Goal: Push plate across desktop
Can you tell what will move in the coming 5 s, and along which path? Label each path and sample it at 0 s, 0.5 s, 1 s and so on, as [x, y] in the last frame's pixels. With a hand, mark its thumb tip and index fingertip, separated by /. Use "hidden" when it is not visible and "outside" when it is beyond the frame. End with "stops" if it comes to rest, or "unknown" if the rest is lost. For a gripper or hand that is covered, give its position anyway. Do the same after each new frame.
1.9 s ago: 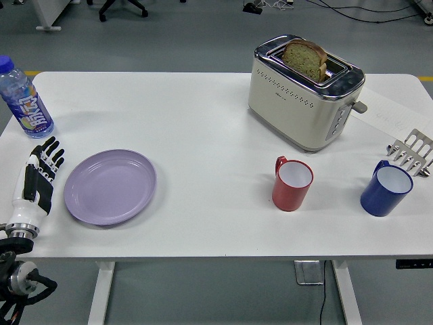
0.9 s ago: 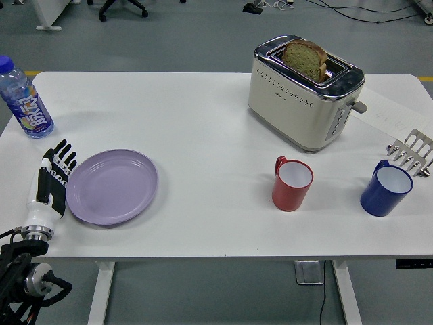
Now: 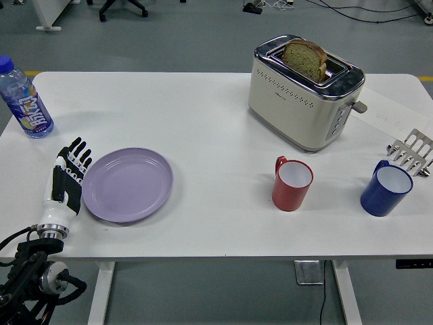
purple plate: [127, 185] [141, 183] [149, 183] [161, 183] [171, 181] [180, 183] [183, 186] [187, 186] [187, 186] [190, 187] [202, 191]
black and white robot hand: [66, 148]/[80, 138] [78, 145]/[92, 135] [87, 145]/[101, 135] [101, 145]/[115, 135] [112, 148]/[126, 138] [119, 149]/[134, 140] [124, 148]/[140, 138] [129, 147]/[145, 137] [120, 147]/[135, 136] [128, 152]/[143, 142] [142, 154]/[158, 145]

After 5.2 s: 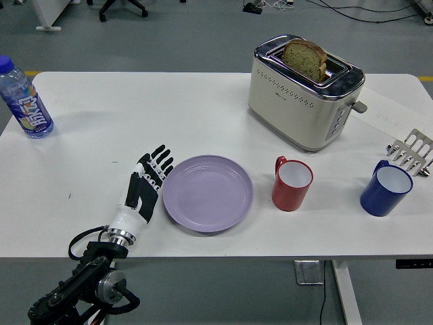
purple plate: [208, 194] [221, 200] [227, 202] stops
black and white robot hand: [147, 154]/[164, 146] [162, 157]/[179, 149] [163, 152]/[180, 143] [116, 132]/[134, 123] [47, 119]/[68, 113] [6, 120]/[22, 115] [0, 127]/[3, 122] [0, 128]/[1, 122] [0, 127]/[0, 121] outside outside

